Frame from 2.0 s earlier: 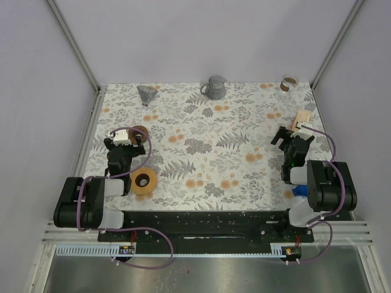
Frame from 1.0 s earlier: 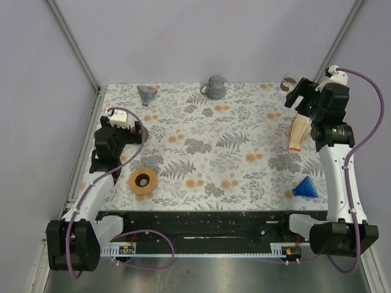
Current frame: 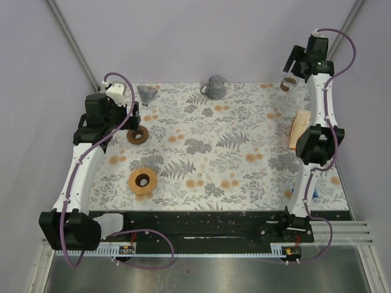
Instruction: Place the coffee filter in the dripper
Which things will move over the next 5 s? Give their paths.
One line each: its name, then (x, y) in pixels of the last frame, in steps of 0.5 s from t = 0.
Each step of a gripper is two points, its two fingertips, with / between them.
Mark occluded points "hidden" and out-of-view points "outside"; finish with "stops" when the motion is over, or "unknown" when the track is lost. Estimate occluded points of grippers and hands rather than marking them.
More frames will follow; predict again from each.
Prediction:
glass carafe with brown band: (288, 84) (288, 84) (288, 84) (279, 88) (250, 101) (223, 115) (210, 136) (206, 139) stops
light wooden ring holder: (143, 181) (143, 181) (143, 181) (143, 181) (143, 181) (143, 181) (143, 181) (143, 181) (143, 181) (145, 175) (148, 162)
robot's left gripper: (117, 115)/(139, 118) (117, 117)/(139, 120) (115, 117)/(136, 120) (114, 117)/(135, 119) (115, 117)/(136, 119) (117, 121)/(138, 123) (121, 125)/(141, 128) (124, 140)/(142, 149) (126, 164)/(141, 174) (133, 174)/(144, 182) (138, 169)/(144, 174)
robot's right gripper: (288, 69)/(304, 75) (297, 84)/(308, 89) (295, 76)/(303, 79) (296, 81)/(298, 82) (287, 87)/(287, 87) (228, 110)/(228, 110) (215, 128)/(215, 128) (212, 131)/(214, 130) (208, 129)/(220, 123) (208, 129)/(223, 120) (211, 126)/(228, 118)

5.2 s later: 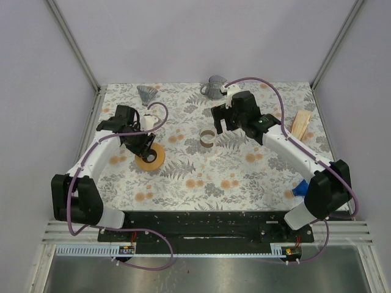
light wooden ring holder: (150, 156) (181, 141) (204, 131) (207, 132) stops
blue ribbed cone dripper: (305, 189) (305, 189) (305, 189) (305, 189) (305, 189) (305, 189) (305, 189) (308, 191) (310, 194) (311, 193) (306, 177)
robot's left gripper: (142, 150)/(149, 155) (184, 119)/(190, 126) (197, 121)/(202, 128) (200, 124)/(205, 130) (201, 120)/(210, 133) (198, 110)/(209, 126) (179, 124)/(190, 142) (170, 132)/(181, 147) (167, 128)/(179, 143) stops
robot's right gripper: (215, 125)/(234, 117) (239, 115)/(260, 114) (243, 116)/(265, 115) (244, 118)/(265, 117) (245, 118)/(266, 117) (269, 111)/(291, 117) (296, 135)/(312, 150) (296, 166)/(311, 182) (288, 171)/(300, 184) (311, 158)/(326, 176) (312, 170)/(321, 189)

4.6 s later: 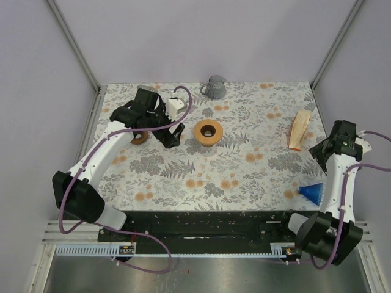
blue ribbed cone dripper: (312, 193) (305, 175) (308, 168) (312, 162) (315, 157) (315, 158) (312, 162) (308, 159) (269, 134) (206, 127) (184, 141)
robot's left gripper: (168, 129)/(180, 143) (166, 129)/(178, 143) (165, 129)/(177, 143) (164, 129)/(177, 143) (164, 130)/(176, 144) (163, 128)/(176, 142) (158, 129)/(171, 142) (159, 130)/(171, 142) (157, 129)/(169, 141) (150, 107)/(165, 120) (169, 116)/(182, 133)
robot's right gripper: (316, 159)/(330, 178) (308, 169)/(315, 186) (297, 166)/(301, 178) (304, 168)/(304, 171) (318, 158)/(318, 158) (316, 146)/(325, 165) (316, 142)/(328, 158) (308, 158)/(308, 158) (272, 102)/(273, 102) (200, 136)/(200, 136) (184, 153)/(184, 152)

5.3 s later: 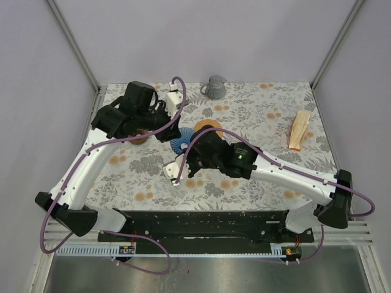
blue ribbed cone dripper: (183, 141) (180, 135) (187, 122) (199, 116) (203, 120) (207, 125) (207, 124) (207, 124) (208, 124) stops
robot's left gripper: (179, 132)/(180, 135) (178, 127)/(178, 127) (181, 116)/(181, 116) (191, 112)/(191, 112) (199, 115)/(200, 115) (201, 122)/(201, 122) (201, 121)/(201, 121) (201, 121)/(201, 121) (196, 121)/(204, 123) (192, 113)/(207, 118) (167, 97)/(187, 105)
robot's right gripper: (183, 152)/(183, 151) (183, 148)/(188, 122) (193, 108)/(209, 102) (207, 112)/(207, 112) (214, 115)/(214, 115) (215, 121)/(215, 121) (215, 121)/(215, 121) (215, 121)/(215, 121) (217, 121)/(218, 121) (211, 116)/(226, 115) (255, 90)/(274, 91)

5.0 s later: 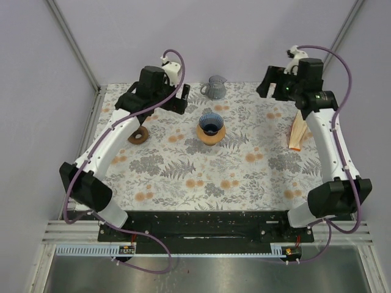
robot's left gripper: (166, 97)/(186, 104) (150, 121)/(170, 125) (148, 120)/(168, 122) stops
robot's right gripper: (256, 90)/(276, 91) (297, 110)/(303, 113) (297, 115)/(301, 117) (296, 119)/(299, 121) (298, 120)/(301, 121) (300, 116)/(302, 118) (298, 118)/(301, 119) (296, 117)/(298, 118) (293, 125)/(296, 126) (292, 128)/(294, 129) (292, 130)/(293, 130)

